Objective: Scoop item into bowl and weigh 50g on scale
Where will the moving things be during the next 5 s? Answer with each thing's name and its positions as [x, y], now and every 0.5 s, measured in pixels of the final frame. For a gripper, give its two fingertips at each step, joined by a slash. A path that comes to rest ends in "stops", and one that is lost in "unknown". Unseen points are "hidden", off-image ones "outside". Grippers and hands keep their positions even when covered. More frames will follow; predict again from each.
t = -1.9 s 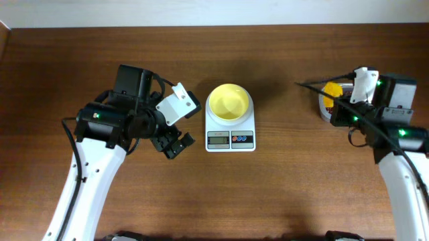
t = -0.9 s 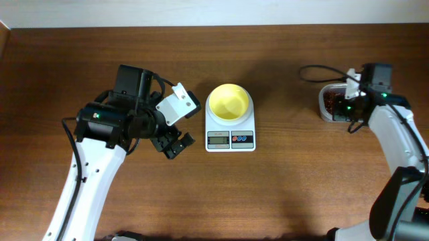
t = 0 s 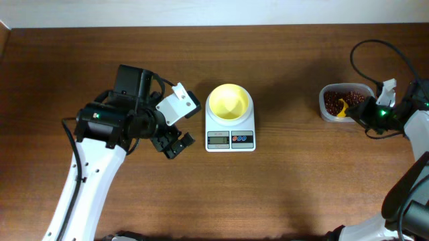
yellow plastic scoop: [343, 108] [352, 107] [357, 106] [353, 99] [282, 92] [248, 92] [245, 90] [243, 89] [242, 88] [241, 85] [239, 82]
robot's right gripper: [346, 111]/[346, 111] [362, 111]/[362, 111] [369, 111]/[369, 111] [364, 104]/[364, 104] [296, 94]/[296, 94] [262, 94]/[262, 94] [258, 91]/[258, 91] [257, 91]/[257, 91] [255, 92]/[255, 92] [254, 88]/[254, 88] [254, 85]/[255, 85]

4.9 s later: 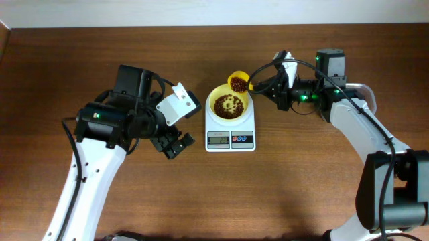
yellow plastic scoop: [241, 82] [231, 81] [228, 80] [228, 80] [229, 80] [229, 82] [228, 83] [230, 82] stops
robot's right gripper: [255, 87]/[255, 87] [245, 85]/[245, 85] [242, 85]/[242, 85] [242, 85]/[242, 85] [243, 84]/[243, 84] [243, 87]/[243, 87] [243, 88]/[243, 88] [246, 87]/[246, 87] [247, 87]/[247, 87] [246, 88]/[246, 88] [250, 89]/[250, 89]

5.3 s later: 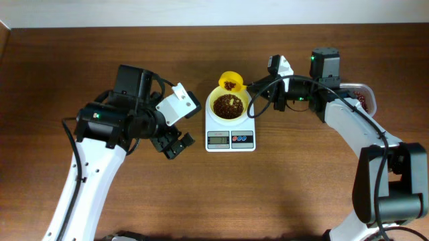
yellow plastic scoop: [232, 82] [231, 80] [272, 66] [324, 49] [361, 36] [341, 46] [335, 54] [347, 61] [353, 83] [353, 100] [344, 104]
robot's right gripper: [248, 87]/[248, 87] [248, 86]/[248, 86] [248, 84]/[248, 83] [266, 65]/[266, 65] [378, 53]/[378, 53] [351, 57]/[351, 57] [350, 59]/[350, 59] [355, 63]/[355, 63] [367, 98]/[367, 98] [358, 102]/[358, 102] [346, 104]/[346, 104]

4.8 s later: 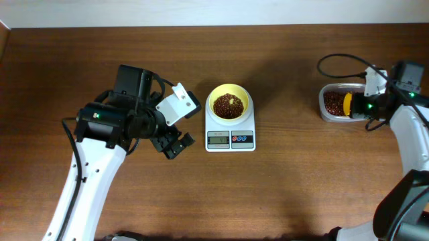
yellow plastic scoop: [349, 104] [337, 104] [349, 102] [318, 94] [282, 89] [246, 84] [233, 86] [236, 83] [233, 85] [274, 77] [327, 86]
robot's right gripper: [353, 105]/[353, 105] [340, 106]/[341, 106] [356, 105]/[357, 105] [334, 94]/[334, 94] [274, 91]/[274, 91] [259, 88]/[259, 88] [242, 91]/[243, 91] [244, 90]/[244, 90] [244, 91]/[245, 91] [250, 79]/[250, 79] [341, 100]/[341, 100]

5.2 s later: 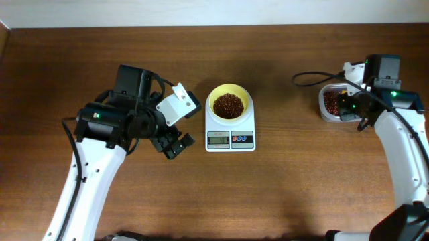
yellow plastic scoop: [343, 96] hidden [347, 97] [345, 97] [298, 91] [250, 88] [238, 87] [239, 86] [237, 86] [237, 88] [237, 90]
robot's right gripper: [349, 104]/[349, 104] [340, 103]/[340, 103] [351, 98]/[351, 98] [364, 104]/[364, 104] [308, 92]/[308, 92] [258, 91]/[258, 91] [248, 92]/[248, 92] [247, 92]/[247, 92] [244, 92]/[244, 92] [244, 91]/[244, 91] [242, 94]/[242, 94]

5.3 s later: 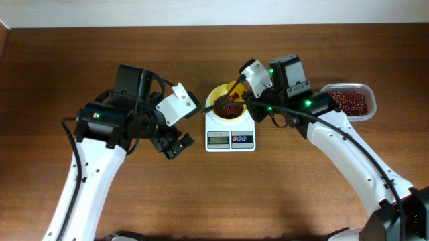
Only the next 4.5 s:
yellow plastic scoop: [237, 92] [235, 91] [238, 79] [246, 74] [255, 77] [240, 91] [230, 99] stops
robot's right gripper: [243, 97]/[243, 96] [242, 96]/[242, 96] [240, 88]/[240, 88] [250, 79]/[250, 79] [280, 72]/[280, 72] [245, 97]/[245, 97] [236, 102]/[236, 102] [234, 109]/[234, 109] [235, 105]/[235, 105] [239, 102]/[239, 102]

